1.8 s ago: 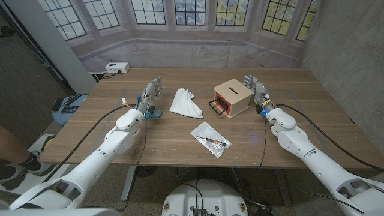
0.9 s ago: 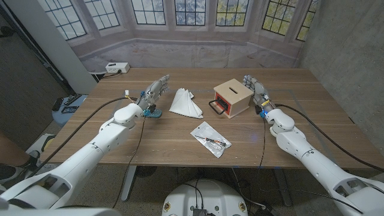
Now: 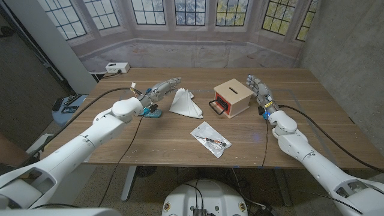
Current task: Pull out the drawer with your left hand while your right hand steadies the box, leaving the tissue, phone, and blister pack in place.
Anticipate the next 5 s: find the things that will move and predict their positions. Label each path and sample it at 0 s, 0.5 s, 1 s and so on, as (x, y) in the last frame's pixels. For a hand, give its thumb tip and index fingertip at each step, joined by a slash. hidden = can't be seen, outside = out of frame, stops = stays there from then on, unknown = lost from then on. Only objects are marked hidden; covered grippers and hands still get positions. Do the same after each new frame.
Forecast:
left robot hand: (176, 89)/(181, 78) (182, 88)/(188, 78) (188, 87)/(194, 79) (193, 85)/(199, 80) (198, 85)/(204, 82) (201, 86)/(207, 84) (205, 87)/(210, 88) (206, 89)/(212, 91) (208, 91)/(213, 92) (206, 92)/(210, 93) (206, 94)/(210, 94)
right robot hand: (247, 86)/(249, 76) (247, 86)/(251, 75) (248, 86)/(253, 75) (249, 86)/(255, 74) (250, 85)/(256, 74) (252, 85)/(258, 73) (253, 85)/(259, 73) (254, 85)/(261, 73) (256, 85)/(262, 74) stops

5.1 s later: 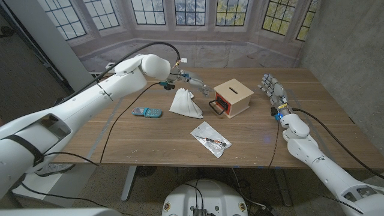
left robot hand: (206, 94)/(211, 95) (209, 97)/(214, 96) (212, 99)/(218, 97) (215, 100)/(221, 98) (219, 103)/(225, 100) (222, 106)/(228, 101) (223, 108)/(229, 102) (223, 109)/(229, 103) (222, 110)/(228, 105) (221, 110)/(227, 106) (221, 111)/(227, 108)
right robot hand: (259, 86)/(265, 74) (260, 86)/(268, 75) (263, 86)/(270, 75) (265, 86)/(272, 74) (266, 85)/(274, 74) (267, 85)/(274, 74) (267, 86)/(275, 75) (267, 87)/(276, 76) stops

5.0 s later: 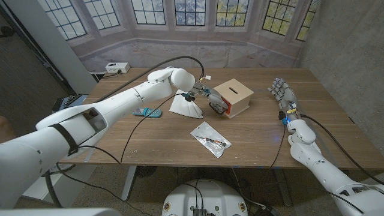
left robot hand: (221, 111)/(227, 108) (221, 112)/(227, 110) (220, 114)/(226, 112) (219, 115)/(225, 114) (218, 116)/(224, 114) (218, 116)/(224, 114) (218, 116)/(223, 114) stops
right robot hand: (268, 89)/(277, 79) (269, 89)/(278, 79) (269, 88)/(277, 77) (266, 86)/(272, 74) (259, 85)/(262, 74) (252, 83)/(254, 74) (244, 81)/(246, 74) (237, 79)/(239, 74) (234, 81)/(236, 75) (231, 83)/(233, 77) (227, 88)/(230, 81)

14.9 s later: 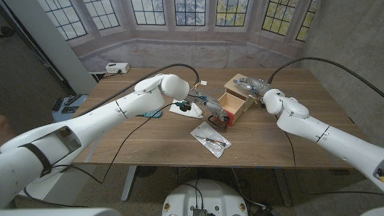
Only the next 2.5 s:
left robot hand: (223, 121)/(227, 116) (221, 119)/(225, 113) (220, 116)/(223, 111) (220, 113)/(221, 107) (219, 109)/(220, 103) (219, 106)/(218, 99)

